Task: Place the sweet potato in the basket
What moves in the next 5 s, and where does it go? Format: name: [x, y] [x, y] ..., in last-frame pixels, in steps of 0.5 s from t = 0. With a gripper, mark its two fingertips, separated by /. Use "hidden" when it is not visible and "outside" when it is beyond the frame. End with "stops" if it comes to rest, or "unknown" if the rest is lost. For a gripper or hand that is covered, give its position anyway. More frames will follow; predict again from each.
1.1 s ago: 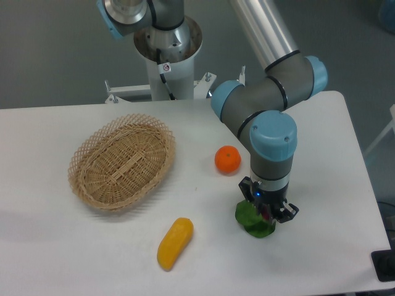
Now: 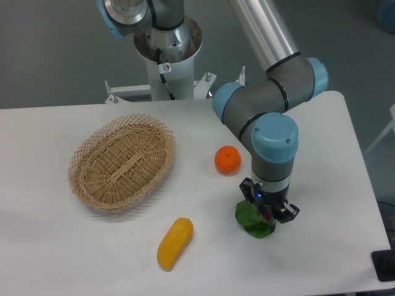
purple sweet potato: [270, 204] [267, 204] [249, 208] [207, 205] [166, 183] [142, 163] [138, 165] [143, 166] stops
gripper: [268, 223]/[257, 216] [265, 222]/[254, 215] [244, 228]/[233, 221] [196, 230]/[185, 222] [145, 208]/[136, 200] [123, 177]/[113, 167] [121, 173]/[108, 158] [127, 180]/[106, 156] [161, 186]/[135, 165] [221, 193]/[194, 171] [259, 200]/[231, 178]

